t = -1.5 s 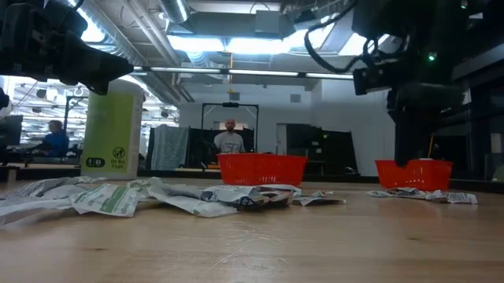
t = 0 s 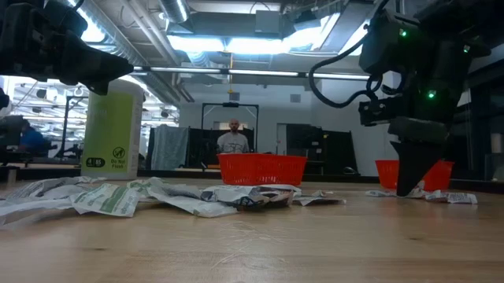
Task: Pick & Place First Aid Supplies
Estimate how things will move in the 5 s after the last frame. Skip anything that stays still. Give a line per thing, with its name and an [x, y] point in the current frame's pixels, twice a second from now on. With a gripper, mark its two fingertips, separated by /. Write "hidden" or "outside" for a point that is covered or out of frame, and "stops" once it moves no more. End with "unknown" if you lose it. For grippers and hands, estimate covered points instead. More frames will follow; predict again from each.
red and white packet: [411, 189] [405, 189] [400, 189] [398, 189] [398, 189] [398, 189] [397, 189] [396, 189] [394, 191] [392, 192] [370, 175]
robot's right gripper: [396, 206]/[396, 205] [348, 159]/[348, 159] [338, 138]/[337, 139] [376, 156]/[375, 156] [383, 171]/[376, 168] [389, 188]/[385, 185] [388, 190]/[389, 189] [386, 189]/[388, 190] [383, 197]/[387, 197] [383, 205]/[385, 205] [372, 195]/[372, 195]

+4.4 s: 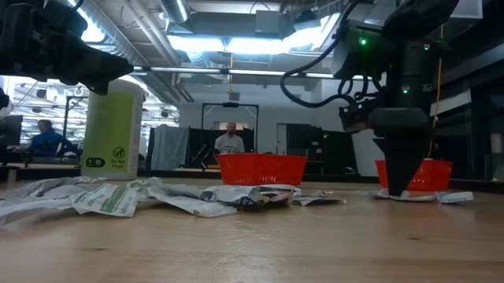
red and white packet: [393, 193] [376, 180] [327, 142] [279, 105] hidden hidden hidden hidden hidden hidden hidden
robot's right gripper: [384, 206]/[386, 205] [378, 200]/[378, 200] [326, 160]/[326, 160] [265, 107]/[266, 108] [260, 107]/[261, 107] [264, 110]/[264, 110] [261, 111]/[264, 113] [270, 130]/[274, 134] [298, 110]/[299, 113] [320, 81]/[320, 85] [349, 100]/[347, 104]

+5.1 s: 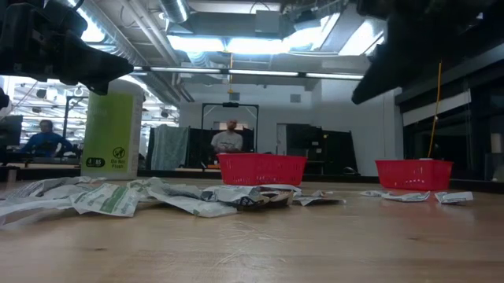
robot's right gripper: [353, 104]/[351, 108] [388, 111]/[380, 113] [431, 112]/[417, 116] [415, 108]/[405, 110] [402, 128]/[398, 127] [399, 157]/[398, 155] [388, 163]/[389, 162] [384, 174]/[387, 175] [385, 179]/[388, 180] [386, 206]/[389, 204] [390, 209]/[391, 208]

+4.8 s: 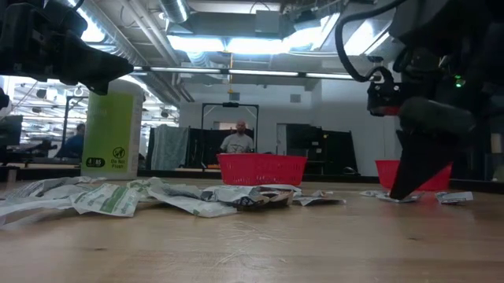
flat white packet: [399, 197] [398, 198] [396, 199] [394, 200] [390, 200] [372, 192] [332, 169] [292, 147] [272, 142] [264, 147] hidden
robot's right gripper: [388, 208]/[390, 207] [389, 208]/[389, 208] [363, 194]/[363, 194] [374, 199]/[373, 200] [376, 227]/[372, 223] [370, 228]/[370, 228] [328, 192]/[328, 192] [277, 148]/[277, 148] [250, 110]/[251, 110] [258, 118]/[259, 118] [259, 123]/[265, 126]

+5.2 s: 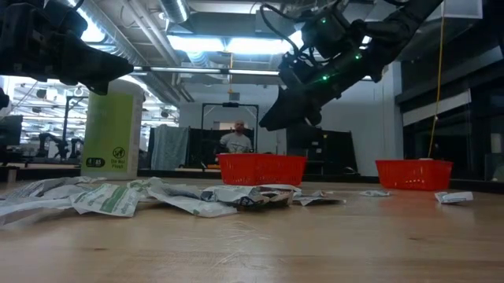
small white packet: [375, 193] [375, 193] [375, 193] [375, 193] [376, 194] [376, 194] [371, 190] [350, 175] [322, 144] [299, 113] [288, 101]
robot's right gripper: [261, 129]/[268, 132] [280, 110]/[283, 115] [343, 148]/[343, 149] [364, 182]/[365, 179] [365, 198]/[367, 196] [371, 204]/[373, 203] [363, 199]/[363, 199] [338, 177]/[338, 178] [307, 138]/[308, 139] [292, 109]/[292, 110] [287, 98]/[288, 99]

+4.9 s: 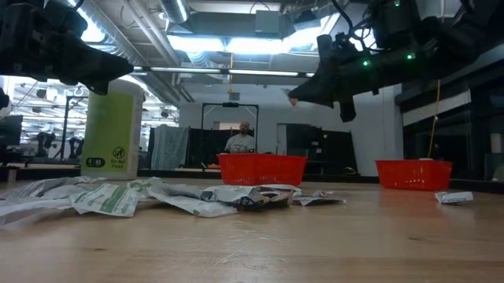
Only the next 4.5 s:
small white packet: [291, 97] [274, 115] hidden hidden hidden hidden hidden hidden hidden hidden
robot's right gripper: [290, 100]/[291, 100] [271, 117]/[272, 117] [271, 121]/[273, 122] [266, 120]/[267, 121] [283, 147]/[285, 149] [312, 145]/[313, 147] [360, 156]/[360, 159] [426, 161]/[424, 163] [437, 177]/[435, 177] [449, 215]/[446, 213]

